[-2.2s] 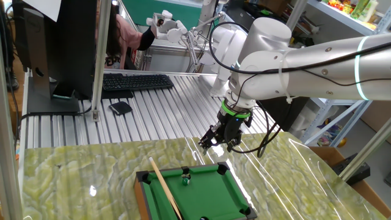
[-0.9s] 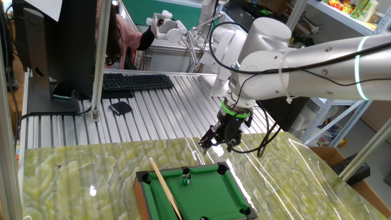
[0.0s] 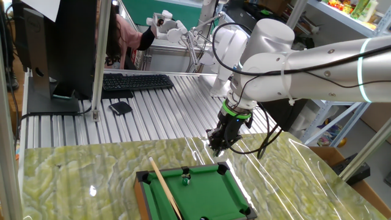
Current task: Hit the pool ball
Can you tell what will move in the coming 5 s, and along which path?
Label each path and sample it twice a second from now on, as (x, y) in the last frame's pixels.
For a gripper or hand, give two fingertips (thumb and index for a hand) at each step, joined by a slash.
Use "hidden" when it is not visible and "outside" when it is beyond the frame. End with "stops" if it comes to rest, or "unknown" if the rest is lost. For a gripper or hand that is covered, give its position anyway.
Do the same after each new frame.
operator's hand: (154, 22)/(161, 21) (154, 22)/(160, 21) (152, 21)/(159, 21) (150, 20)/(157, 20) (148, 21)/(155, 20) (147, 23)/(154, 22) stops
gripper: (210, 156)/(217, 156) (214, 156)/(214, 156) (212, 156)/(212, 156) (207, 159)/(207, 159) (207, 168)/(207, 168) (203, 175)/(203, 175) (201, 183)/(201, 183) (202, 186)/(202, 186) stops

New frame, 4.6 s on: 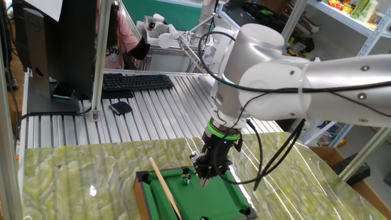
operator's hand: (145, 26)/(152, 26) (148, 26)/(155, 24) (157, 25)/(164, 23) (160, 23)/(167, 21) (159, 22)/(166, 21) (158, 22)/(165, 21) (156, 22)/(164, 22) (156, 24)/(163, 23) (156, 24)/(163, 24) (155, 26)/(163, 25) (154, 27)/(161, 26)
gripper: (200, 186)/(200, 186) (201, 186)/(201, 186) (201, 186)/(201, 186) (200, 186)/(200, 186) (200, 186)/(200, 186) (197, 186)/(197, 186) (192, 194)/(192, 194) (192, 202)/(192, 202) (192, 202)/(192, 202) (188, 205)/(193, 203) (183, 209)/(191, 206)

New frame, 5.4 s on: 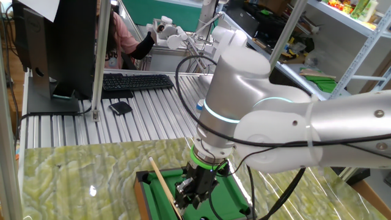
operator's hand: (153, 29)/(161, 28) (153, 29)/(161, 29) (153, 30)/(161, 29) (153, 30)/(160, 29) (151, 30)/(159, 29) (146, 27)/(154, 25) (142, 23)/(149, 21) (141, 22)/(148, 20) (141, 22)/(148, 20) (141, 23)/(149, 21) (143, 25)/(150, 23)
gripper: (180, 213)/(191, 209) (179, 214)/(191, 210) (178, 213)/(190, 210) (179, 214)/(190, 210) (178, 215)/(190, 210) (179, 215)/(190, 210) (178, 215)/(189, 210) (178, 215)/(189, 210) (179, 215)/(190, 211) outside/(193, 219) outside/(197, 218)

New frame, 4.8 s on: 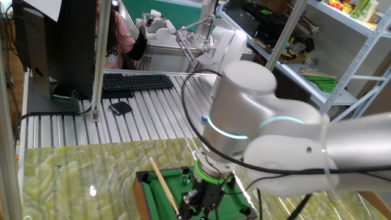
operator's hand: (142, 24)/(150, 22) (144, 26)/(151, 24) (146, 27)/(153, 26) (147, 29)/(154, 28) (148, 31)/(155, 29) (149, 32)/(156, 30) (149, 33)/(156, 32) stops
gripper: outside/(201, 217) outside/(197, 219) outside/(199, 218) outside outside outside outside outside outside outside outside

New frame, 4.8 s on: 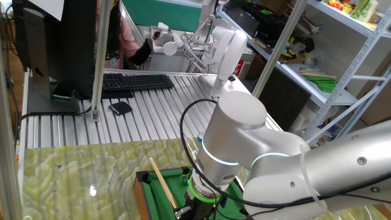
wooden pool cue: (168, 193) (169, 193) (171, 193) (175, 188) (178, 185) (180, 183) (179, 184) (177, 186) (182, 185) (185, 185) (188, 185)
operator's hand: (150, 35)/(157, 34) (150, 35)/(158, 34) (150, 35)/(158, 33) (152, 32)/(159, 31) (152, 30)/(160, 29) (153, 29)/(160, 27) (153, 27)/(160, 25) (152, 25)/(159, 23) (153, 22)/(160, 20) stops
gripper: outside outside outside outside outside/(192, 219) (189, 218)/(194, 217) (186, 219)/(192, 218) outside/(187, 219) (186, 216)/(192, 215) (186, 213)/(192, 212) (185, 212)/(191, 212)

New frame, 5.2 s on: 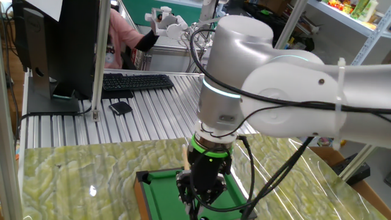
wooden pool cue: (189, 186) (187, 187) (187, 188) (188, 188) (189, 188) (189, 188) (186, 192) (186, 195) stops
gripper: (186, 213)/(193, 213) (185, 212)/(191, 212) (185, 211)/(191, 212) (185, 213)/(192, 214) (185, 213)/(191, 214) (182, 215)/(188, 216) outside outside stops

